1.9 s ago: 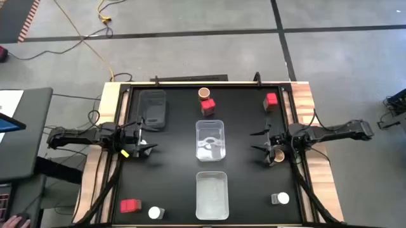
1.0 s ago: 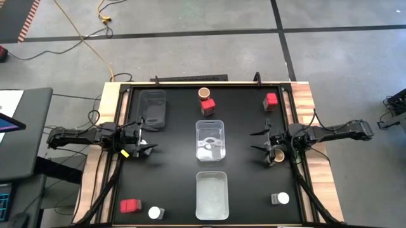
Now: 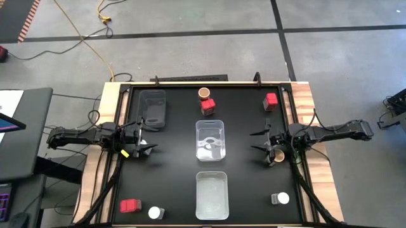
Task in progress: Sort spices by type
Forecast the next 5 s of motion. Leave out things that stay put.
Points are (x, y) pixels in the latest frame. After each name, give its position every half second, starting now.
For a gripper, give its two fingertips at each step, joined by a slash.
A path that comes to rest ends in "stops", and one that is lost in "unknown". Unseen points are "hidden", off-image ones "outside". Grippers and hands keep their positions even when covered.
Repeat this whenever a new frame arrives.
robot's right gripper: (250, 146)/(249, 134) (250, 146)/(249, 134) (250, 146)/(249, 134) (250, 146)/(249, 134) (250, 146)/(249, 134) (250, 146)/(249, 134) (251, 143)/(250, 131) (253, 125)/(254, 114) (252, 110)/(258, 102) (251, 114)/(261, 108) (251, 118)/(261, 111)

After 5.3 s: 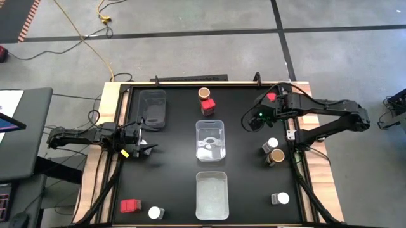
robot's right gripper: (252, 121)/(264, 112) (255, 128)/(269, 120) (261, 142)/(275, 133) (266, 148)/(278, 139) (267, 149)/(276, 143) (268, 148)/(275, 143) (268, 149)/(275, 144) (268, 150)/(275, 144) (266, 150)/(272, 144) (261, 148)/(267, 141) (248, 161)/(252, 151)

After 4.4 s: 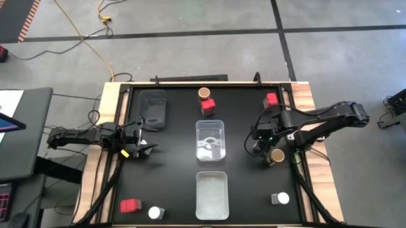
robot's right gripper: (261, 148)/(267, 142) (251, 156)/(256, 147) (224, 185)/(226, 174) (219, 189)/(220, 178) (221, 190)/(221, 179) (220, 192)/(220, 181) (219, 191)/(219, 180) (221, 191)/(220, 180) (218, 193)/(218, 182) (218, 191)/(218, 180) (218, 189)/(218, 178)

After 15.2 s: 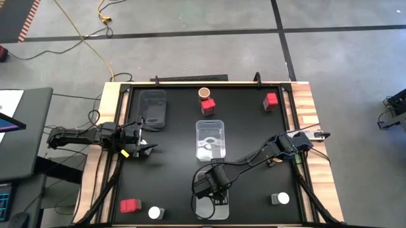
robot's right gripper: (219, 188)/(219, 177) (219, 187)/(218, 176) (219, 187)/(218, 176) (219, 188)/(218, 175) (220, 189)/(219, 174) (220, 190)/(220, 173) (220, 187)/(227, 171) (247, 183)/(256, 170) (251, 168)/(257, 155) (242, 158)/(248, 147) (235, 138)/(243, 132)

